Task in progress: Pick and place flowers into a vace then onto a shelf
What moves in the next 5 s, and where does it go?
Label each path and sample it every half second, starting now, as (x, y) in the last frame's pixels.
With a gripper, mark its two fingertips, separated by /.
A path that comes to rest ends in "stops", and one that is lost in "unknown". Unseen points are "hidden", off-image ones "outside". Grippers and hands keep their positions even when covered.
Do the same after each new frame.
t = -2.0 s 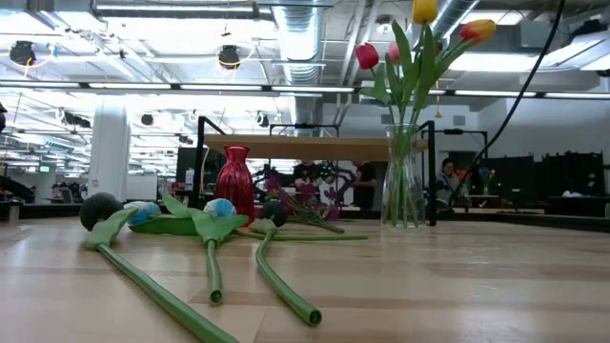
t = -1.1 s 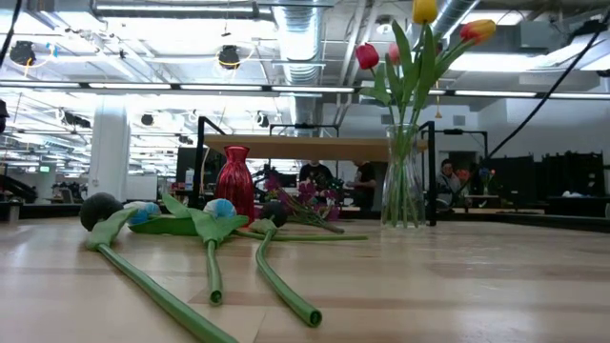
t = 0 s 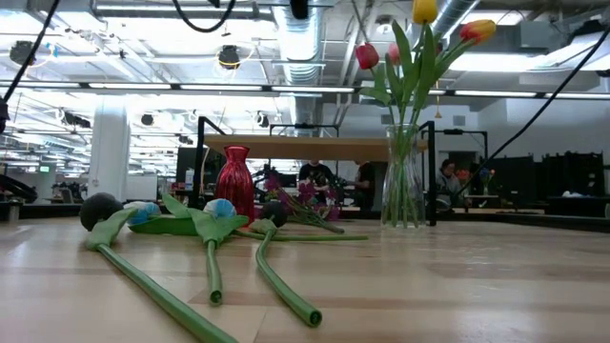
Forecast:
orange tulip: (360, 21) (367, 37) (372, 52) (377, 66) (382, 81) (383, 88) (384, 93) (384, 98) stops
robot's left gripper: outside outside outside (373, 16)/(373, 16) (377, 23)/(378, 15) (378, 33)/(378, 15) (373, 17)/(370, 2) outside outside outside outside

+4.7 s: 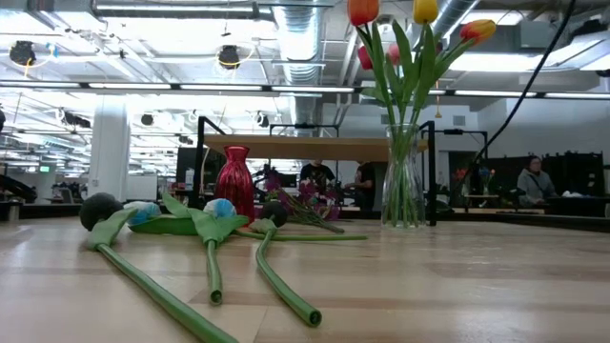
black tulip: (135, 269) (135, 269) (135, 269) (135, 269) (142, 271) (163, 271) (190, 221) (195, 151) hidden hidden hidden
blue and white tulip: (213, 240) (213, 240) (213, 240) (213, 240) (213, 240) (221, 240) (234, 242) stops
black tulip with curved stem: (270, 257) (270, 257) (270, 257) (270, 257) (270, 257) (280, 257) (295, 258) stops
robot's right gripper: outside outside (17, 210)/(124, 226) (95, 250)/(170, 252) (97, 308)/(161, 303) (141, 297)/(144, 297) (138, 257)/(138, 257) (164, 78)/(164, 78) outside outside outside

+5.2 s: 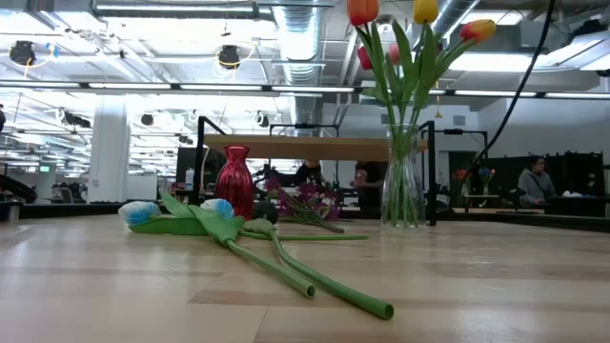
black tulip: hidden hidden hidden hidden hidden hidden hidden hidden (239, 55) (245, 68) (250, 81)
robot's left gripper: outside outside outside outside outside outside outside outside (250, 9)/(250, 9) (249, 15)/(248, 13) (262, 43)/(258, 37)

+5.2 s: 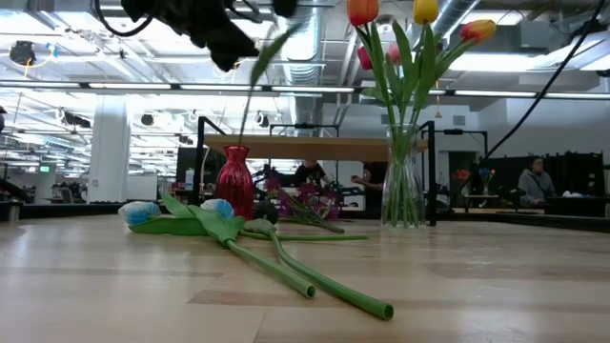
robot's left gripper: (257, 53)/(254, 47) (208, 31)/(204, 22) outside outside outside outside outside outside stops
robot's right gripper: outside outside outside outside (129, 66)/(182, 97) (195, 167)/(226, 174) (186, 177)/(216, 183) (168, 236)/(202, 239) (182, 266)/(205, 266) (189, 239)/(189, 239) (191, 228)/(196, 228)

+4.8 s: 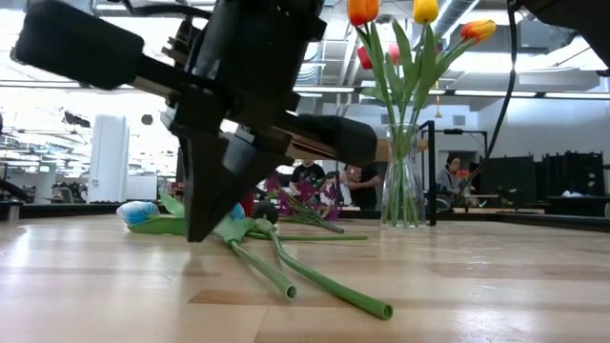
blue and white tulip: (238, 245) (245, 245) (248, 246) (244, 245) (238, 244) (221, 246) (162, 200) hidden hidden hidden hidden
black tulip with curved stem: (295, 260) (295, 260) (296, 260) (301, 258) (304, 258) (281, 260) (237, 265) (217, 268) stops
blue and white tulip: (208, 224) (208, 224) (208, 224) (208, 224) (208, 224) (191, 224) (133, 226) (103, 227) stops
robot's right gripper: (189, 231)/(190, 231) (222, 232)/(231, 232) (204, 183)/(220, 186) (212, 205)/(236, 207) (200, 264)/(242, 266) (215, 271)/(219, 272) (127, 190)/(127, 190) (87, 35)/(88, 35) outside outside outside

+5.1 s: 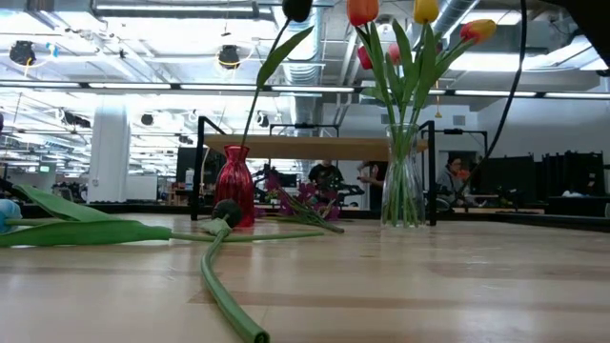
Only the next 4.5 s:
blue and white tulip: hidden hidden (181, 10) (188, 26) (194, 42) (201, 60) (211, 82) (215, 100) (219, 117) (219, 121)
robot's left gripper: outside outside outside outside (190, 10)/(190, 10) (204, 25)/(204, 25) (215, 48)/(214, 47) (222, 76)/(219, 64) (209, 100)/(206, 91) (189, 97)/(184, 89)

